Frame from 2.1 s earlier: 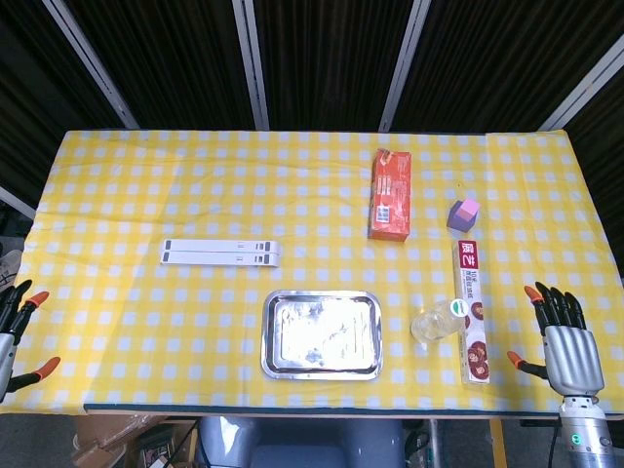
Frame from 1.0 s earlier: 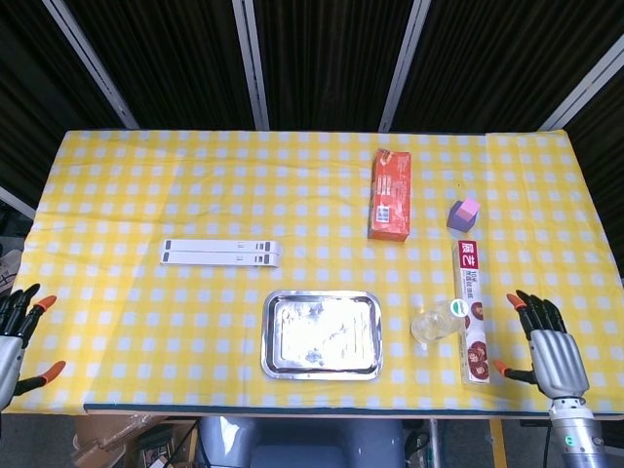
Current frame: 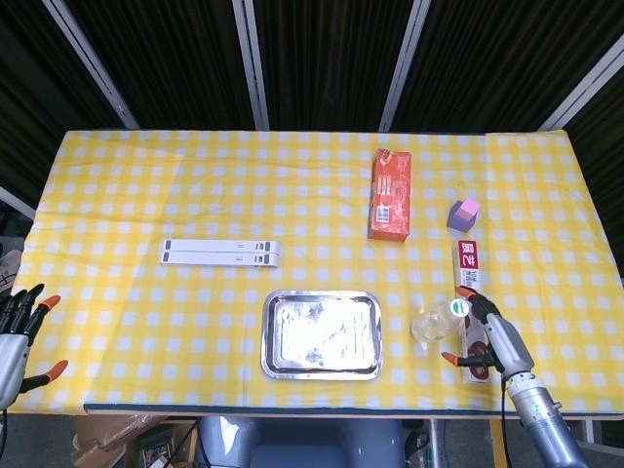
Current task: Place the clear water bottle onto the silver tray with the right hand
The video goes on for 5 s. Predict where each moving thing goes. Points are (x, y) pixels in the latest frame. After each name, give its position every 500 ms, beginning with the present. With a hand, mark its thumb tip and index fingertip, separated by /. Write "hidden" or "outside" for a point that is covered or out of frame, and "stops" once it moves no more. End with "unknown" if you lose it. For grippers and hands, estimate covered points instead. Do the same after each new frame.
clear water bottle: (438, 321) (430, 319) (435, 319) (432, 321) (411, 322) (366, 327) (357, 324) (381, 298) (384, 315) (374, 328) (394, 291)
left robot hand: (67, 361)/(59, 296) (67, 361)/(59, 296) (67, 362)/(60, 298) (66, 362)/(58, 299) (63, 362)/(54, 297) (62, 361)/(53, 297) (60, 360)/(51, 296) (60, 361)/(50, 296) stops
right robot hand: (442, 354)/(456, 289) (415, 352)/(429, 288) (414, 333)/(424, 298) (408, 323)/(412, 311) (384, 328)/(388, 315) (338, 336)/(342, 321) (330, 334)/(334, 319) (350, 307)/(355, 288) (355, 325)/(359, 308) (348, 339)/(351, 324) (360, 301)/(366, 283)

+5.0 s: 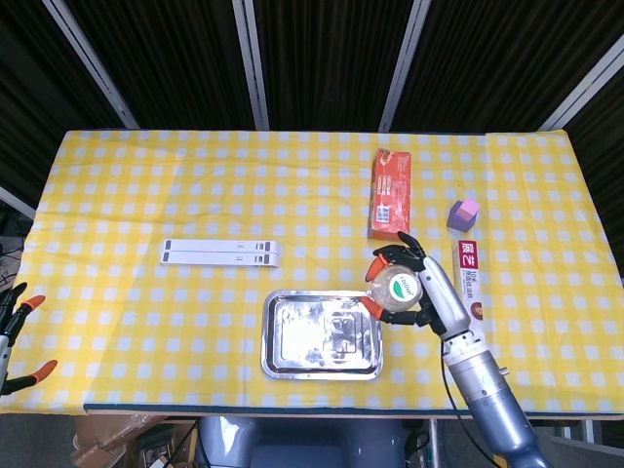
clear water bottle: (395, 289) (394, 311) (356, 334) (325, 338) (428, 312) (411, 322) (321, 344) (318, 334) (324, 330) (323, 334) (314, 339)
right robot hand: (361, 298)/(367, 280) (364, 322)/(369, 307) (329, 346)/(333, 331) (299, 349)/(304, 333) (399, 318)/(405, 305) (382, 329)/(387, 316) (295, 355)/(301, 340) (293, 341)/(301, 327) (300, 334)/(307, 321) (300, 339)/(306, 328) (292, 361)/(302, 305)

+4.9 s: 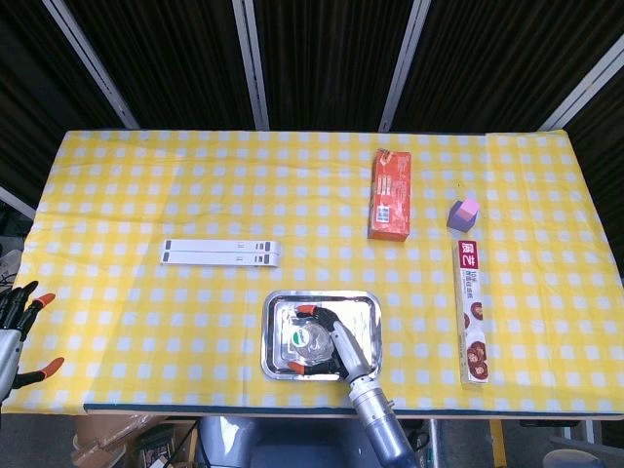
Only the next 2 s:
clear water bottle: (311, 340) (327, 336) (337, 343) stops
right robot hand: (288, 364)/(296, 308) (311, 352)/(326, 293) (353, 368)/(363, 302) (413, 372)/(420, 301) (502, 358)/(505, 294)

